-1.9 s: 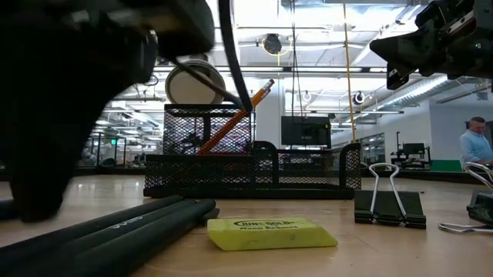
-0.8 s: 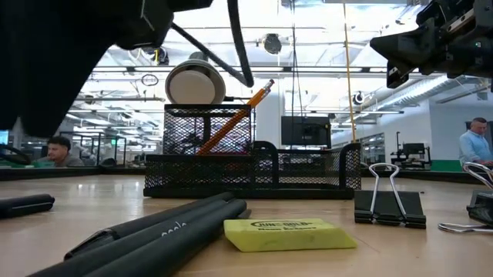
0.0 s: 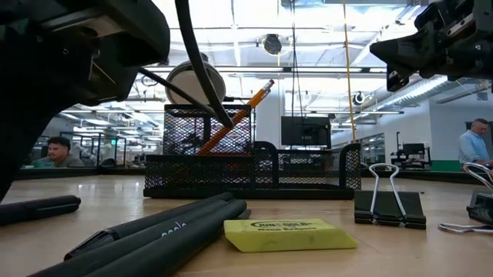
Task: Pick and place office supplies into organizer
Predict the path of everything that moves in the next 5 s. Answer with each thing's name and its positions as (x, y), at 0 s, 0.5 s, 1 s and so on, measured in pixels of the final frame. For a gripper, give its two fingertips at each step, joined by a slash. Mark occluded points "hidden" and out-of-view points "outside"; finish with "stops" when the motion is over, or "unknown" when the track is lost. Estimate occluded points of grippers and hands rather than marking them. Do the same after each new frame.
black pen 1: (31, 211) (42, 214) (139, 154) hidden hidden hidden hidden (235, 26) (233, 63) (219, 88) (215, 103)
robot's left gripper: outside outside (173, 144)/(175, 143) (249, 37)/(252, 36) outside outside outside (237, 12)/(236, 10) (232, 55)/(232, 54) (220, 84)/(220, 83) (217, 101)/(217, 100)
robot's right gripper: (372, 52)/(372, 52) (372, 55)/(372, 55) (372, 55)/(372, 55) (372, 55)/(372, 55) (372, 55)/(372, 55) (372, 63)/(372, 63) (372, 71)/(372, 71) (370, 60)/(370, 60) (374, 24)/(374, 24) (377, 14)/(377, 14) (377, 13)/(377, 13)

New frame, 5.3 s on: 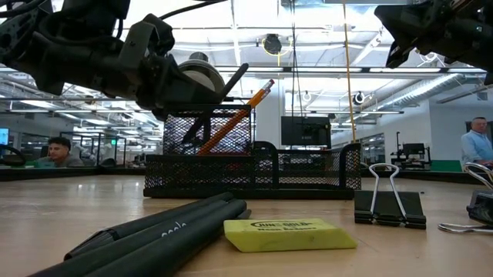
black pen 1: (215, 103) (214, 137) (213, 144) stops
black pen 2: (148, 223) (148, 223) (148, 223) (148, 223) (141, 221) (124, 217) (107, 212) (93, 209) (85, 209) (78, 209) (65, 208)
black pen 3: (137, 239) (137, 239) (137, 239) (137, 239) (130, 236) (113, 229) (96, 222) (85, 218) (80, 217) (76, 217) (60, 216)
black pen 4: (171, 243) (171, 243) (171, 243) (171, 243) (160, 241) (134, 236) (107, 231) (90, 228) (88, 227) stops
yellow eraser: (289, 235) (289, 235) (289, 235) (289, 235) (290, 235) (294, 235) (297, 236) stops
robot's left gripper: (217, 101)/(217, 100) (219, 103)/(219, 98) (221, 94)/(222, 91) (241, 118)/(241, 117) (282, 169)/(284, 167) (215, 231)/(216, 231) (118, 273)/(118, 274) (97, 270)/(95, 273) (203, 200)/(204, 201) (190, 213)/(191, 215) (119, 222)/(119, 226)
robot's right gripper: (377, 12)/(377, 12) (376, 14)/(376, 14) (373, 19)/(373, 19) stops

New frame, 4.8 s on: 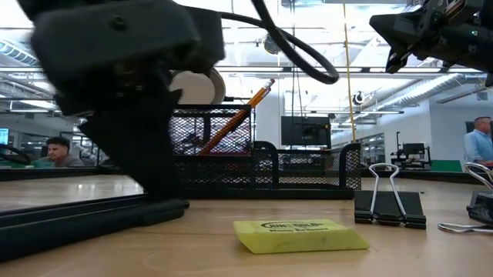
black pen 2: (73, 209) (53, 206) (45, 204) (45, 203) (45, 203) (45, 203) (45, 203) (45, 203) (44, 203) (41, 203) (46, 202)
black pen 3: (73, 216) (40, 216) (25, 215) stops
robot's left gripper: (149, 218)/(150, 221) (72, 226)/(71, 230) (81, 212)/(79, 216) (163, 111)/(168, 106) (23, 129)/(25, 128) (96, 126)/(100, 123) (77, 144)/(108, 132) (47, 197)/(89, 190) (19, 251)/(60, 249) (18, 253)/(39, 254) (33, 248)/(39, 250)
robot's right gripper: (371, 22)/(371, 22) (371, 22)/(371, 22) (371, 22)/(371, 22) (371, 22)/(371, 23) (368, 33)/(368, 33) stops

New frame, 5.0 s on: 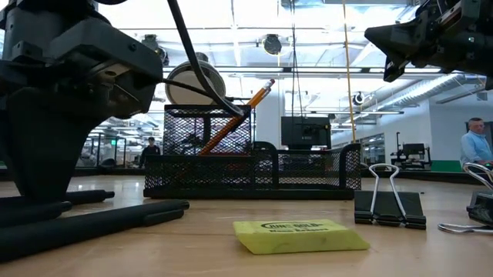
black pen 2: (46, 202) (69, 189) (100, 125) (211, 6) (242, 16) (234, 51) (229, 86) (224, 120) (221, 140) stops
robot's left gripper: (33, 248)/(39, 250) (95, 197)/(98, 197) (134, 134)/(136, 131) outside (244, 7)/(243, 6) (242, 44)/(241, 42) (247, 96)/(247, 95) (245, 106)/(244, 104) (250, 90)/(248, 81) (212, 95)/(212, 94) (200, 119)/(200, 119)

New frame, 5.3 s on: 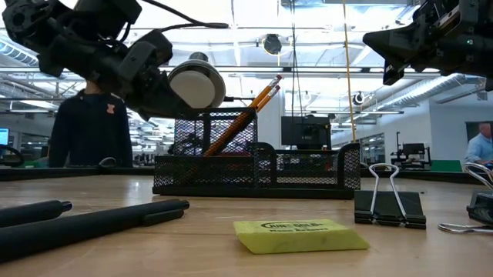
black pen 3: (25, 214) (25, 214) (25, 214) (25, 214) (25, 214) (25, 214) (25, 214) (25, 214) (25, 214) (32, 215) (42, 173)
robot's left gripper: (198, 116)/(198, 116) (199, 134)/(199, 134) (208, 91)/(208, 91) (177, 70)/(177, 70) outside outside outside/(2, 107) (7, 131)/(48, 123) outside/(48, 187) outside outside
robot's right gripper: (366, 39)/(366, 40) (366, 40)/(365, 40) (365, 40)/(365, 40) (365, 47)/(364, 47) stops

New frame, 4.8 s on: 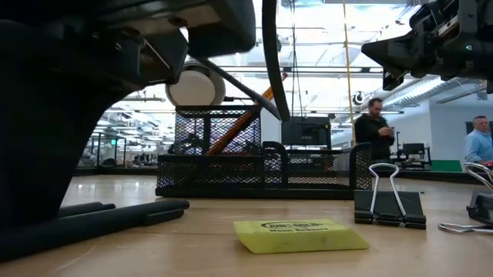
black pen 3: (42, 216) (42, 108) hidden hidden hidden hidden (286, 6) (241, 49) (230, 84) (229, 115) (228, 115)
robot's left gripper: outside (47, 142)/(49, 142) outside outside outside outside outside (247, 21)/(247, 20) (235, 58)/(236, 58) (239, 99)/(239, 98) (238, 101)/(239, 97)
robot's right gripper: (364, 50)/(364, 50) (365, 49)/(364, 49) (365, 42)/(365, 42) (365, 40)/(365, 40) (366, 36)/(366, 37) (365, 42)/(365, 42) (365, 42)/(365, 42) (365, 45)/(364, 46) stops

